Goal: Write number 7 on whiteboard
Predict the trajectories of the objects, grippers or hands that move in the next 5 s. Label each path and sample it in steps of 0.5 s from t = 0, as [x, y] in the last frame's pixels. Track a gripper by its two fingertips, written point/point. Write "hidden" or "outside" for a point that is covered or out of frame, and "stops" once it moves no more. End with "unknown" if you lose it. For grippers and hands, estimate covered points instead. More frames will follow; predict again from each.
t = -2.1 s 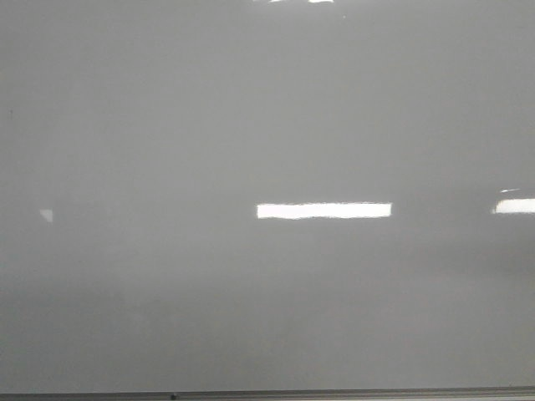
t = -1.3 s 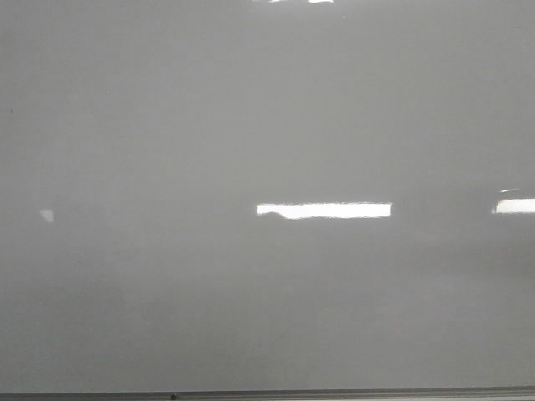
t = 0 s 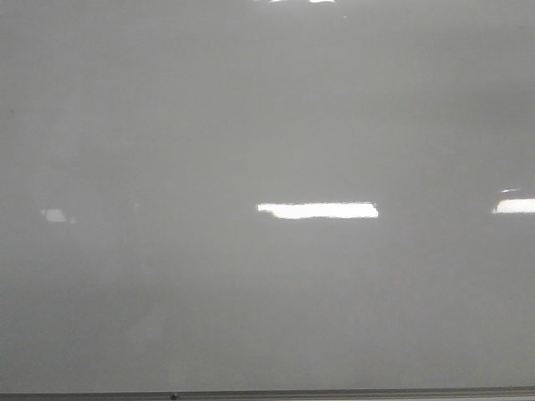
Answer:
black whiteboard marker with taped red piece: hidden hidden hidden hidden hidden hidden hidden hidden [4, 1] [185, 68] [264, 96]
left gripper: outside outside outside outside outside outside outside outside outside [121, 130]/[141, 104] [179, 168]/[202, 142]

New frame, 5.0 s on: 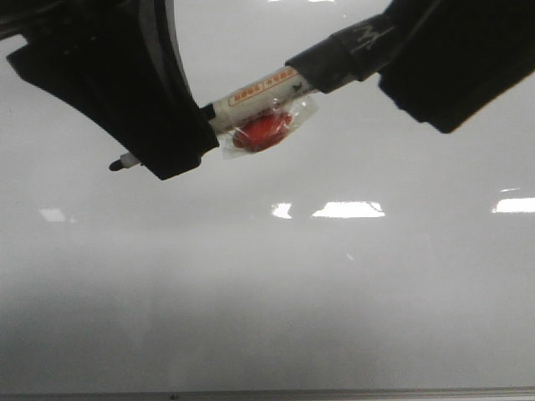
black whiteboard marker with taped red piece: [266, 96] [270, 92] [273, 88] [281, 67] [294, 19] [304, 24] [347, 37] [372, 99] [380, 81] [364, 12] [347, 0]
left gripper: [180, 169]/[203, 143] [185, 156]/[209, 130] [191, 144]/[215, 117] [195, 136]/[219, 109] outside outside outside outside [89, 12]/[71, 0] [208, 43]/[188, 27] [296, 59]/[272, 55]
right gripper: [418, 113]/[385, 58] [387, 100]/[355, 54] [355, 88]/[325, 49] [336, 80]/[307, 46] outside [322, 39]/[312, 23] [364, 34]/[354, 18] [391, 95]/[379, 79] [439, 68]/[419, 55] outside outside

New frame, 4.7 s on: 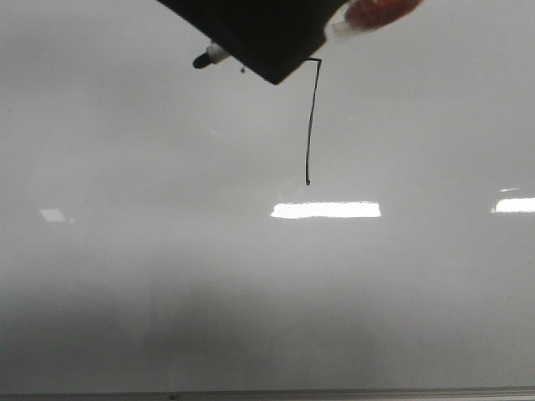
black whiteboard marker with taped red piece: [347, 0] [347, 0] [209, 3] hidden hidden hidden hidden hidden hidden hidden hidden
left gripper: [293, 65]/[272, 46] [299, 54]/[272, 61] [173, 41]/[146, 42] outside outside outside outside outside outside outside outside

